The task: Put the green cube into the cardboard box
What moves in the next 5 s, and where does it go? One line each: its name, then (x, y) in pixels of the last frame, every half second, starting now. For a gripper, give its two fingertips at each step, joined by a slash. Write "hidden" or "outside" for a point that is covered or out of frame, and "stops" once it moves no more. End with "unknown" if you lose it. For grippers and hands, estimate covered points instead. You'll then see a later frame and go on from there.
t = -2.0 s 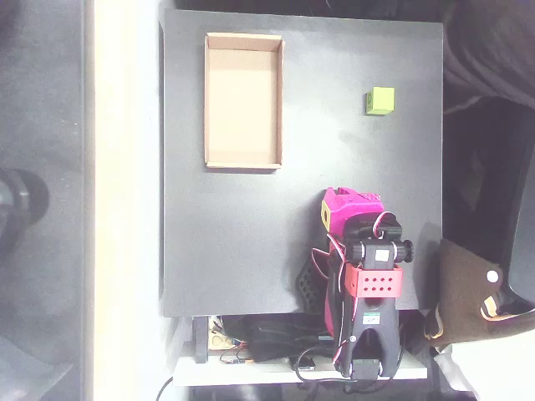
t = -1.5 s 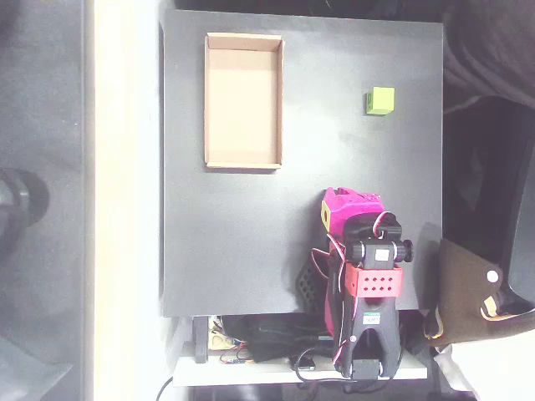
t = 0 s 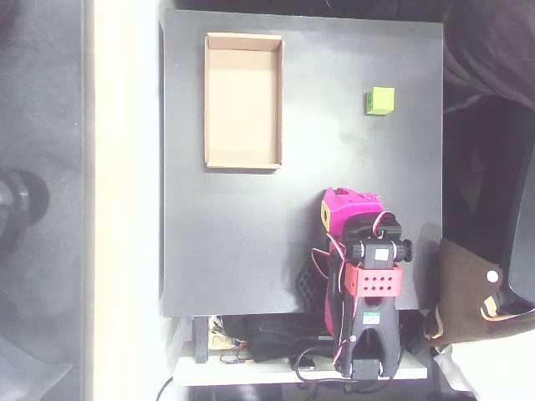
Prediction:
gripper: (333, 191)/(335, 191) (333, 191)/(335, 191) (333, 191)/(335, 191) (335, 188)/(337, 188) (346, 171)/(347, 171) (369, 111)/(371, 111) (401, 65)/(404, 65) (442, 52)/(445, 53) (425, 64)/(449, 74) (401, 77)/(433, 89) (375, 66)/(408, 73)

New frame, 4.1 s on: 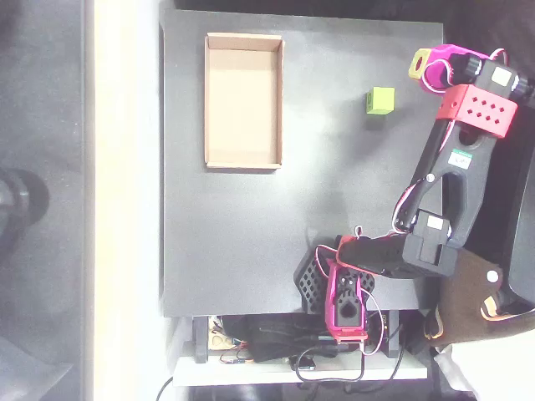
gripper: (420, 67)/(450, 78) (395, 71)/(427, 81) (375, 66)/(408, 73) (370, 76)/(402, 83) (365, 93)/(396, 100) (362, 99)/(393, 106) (360, 110)/(391, 117) (363, 101)/(393, 108) (363, 98)/(378, 101) (368, 90)/(384, 94) (398, 52)/(416, 56)

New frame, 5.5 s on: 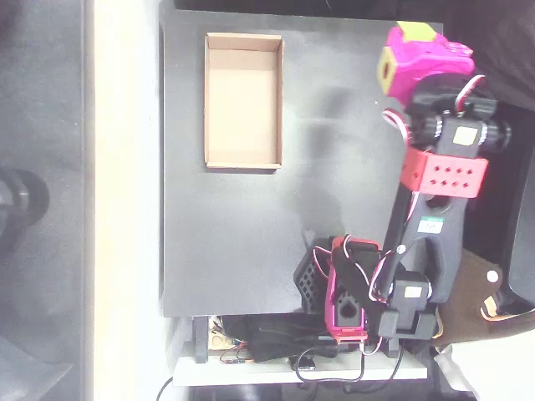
green cube: (417, 38) hidden hidden hidden hidden hidden hidden hidden hidden (252, 89) (252, 89)
gripper: (397, 28)/(419, 31) (308, 34)/(330, 29) (253, 59)/(273, 51) (252, 86)/(268, 79) (244, 89)/(259, 82) (240, 92)/(255, 85) (240, 92)/(267, 79) (239, 81)/(268, 67) (238, 37)/(274, 21) outside outside/(469, 4)

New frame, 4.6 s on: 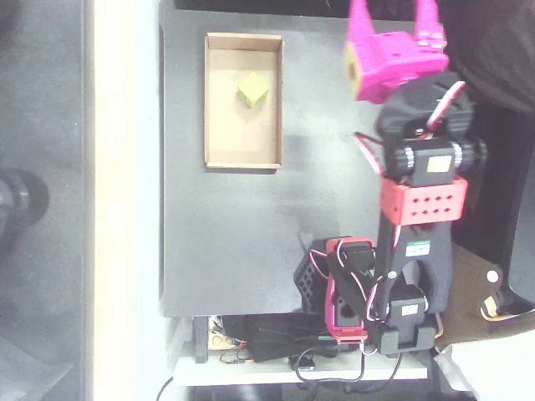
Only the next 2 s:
gripper: outside (423, 4)/(465, 11) (395, 75)/(412, 77) (363, 130)/(375, 131) (347, 154)/(356, 155)

